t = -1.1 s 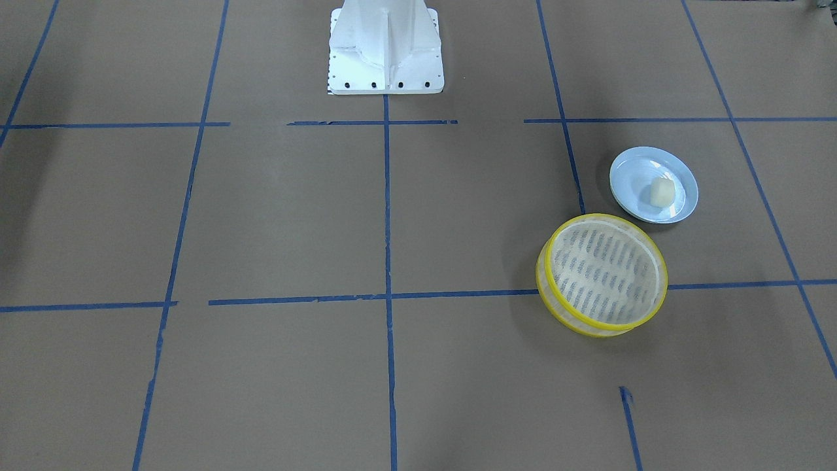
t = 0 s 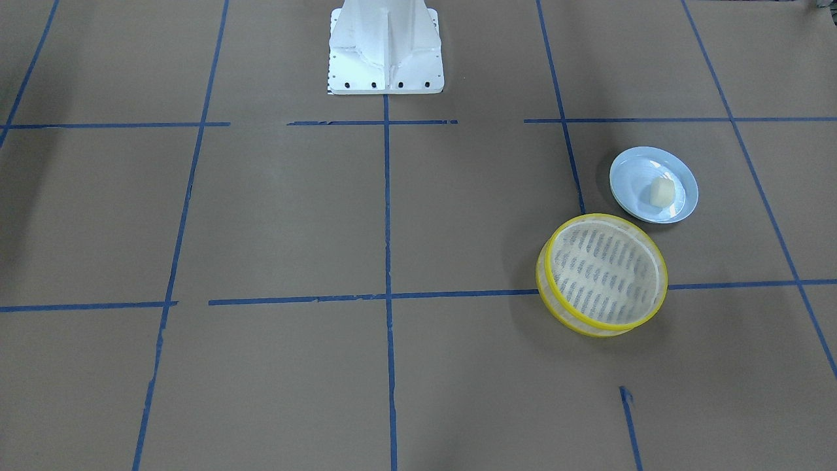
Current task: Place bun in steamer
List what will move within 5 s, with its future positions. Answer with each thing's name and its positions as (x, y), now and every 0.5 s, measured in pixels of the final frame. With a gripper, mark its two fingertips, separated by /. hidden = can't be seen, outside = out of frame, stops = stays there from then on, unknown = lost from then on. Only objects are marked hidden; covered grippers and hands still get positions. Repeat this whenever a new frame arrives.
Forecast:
white bun: (662, 192) (662, 192) (662, 192) (662, 192) (662, 192) (662, 193) (662, 193) (662, 193) (662, 190) (662, 187) (646, 204)
robot's left gripper: outside outside outside (762, 208)/(717, 205) (699, 195)/(657, 193) (681, 195)/(642, 191) (675, 197)/(641, 194) (666, 198)/(647, 197) (662, 196)/(646, 194) (663, 189)/(649, 186) (642, 242)/(629, 242)

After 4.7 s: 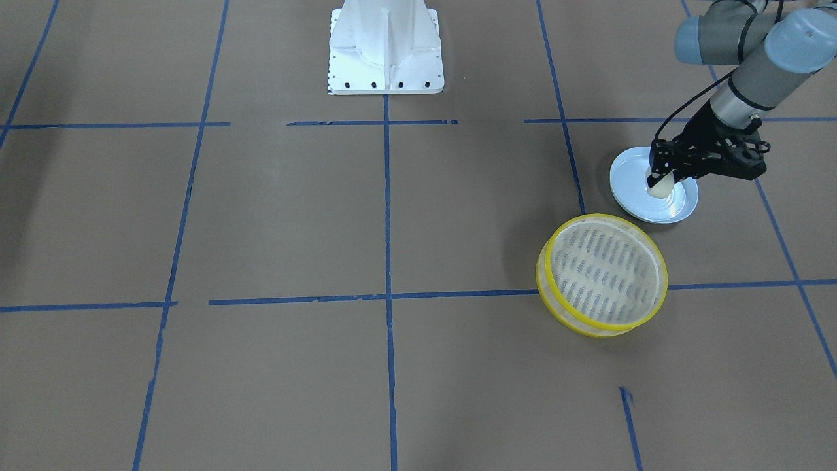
white bun: (662, 186) (639, 212) (616, 239) (598, 260) stops
robot's left gripper: (660, 198)/(646, 195) (633, 255)/(620, 256) (605, 261)/(592, 264) (602, 262)/(584, 265) (665, 263)/(622, 269) outside/(818, 236) outside outside outside outside outside

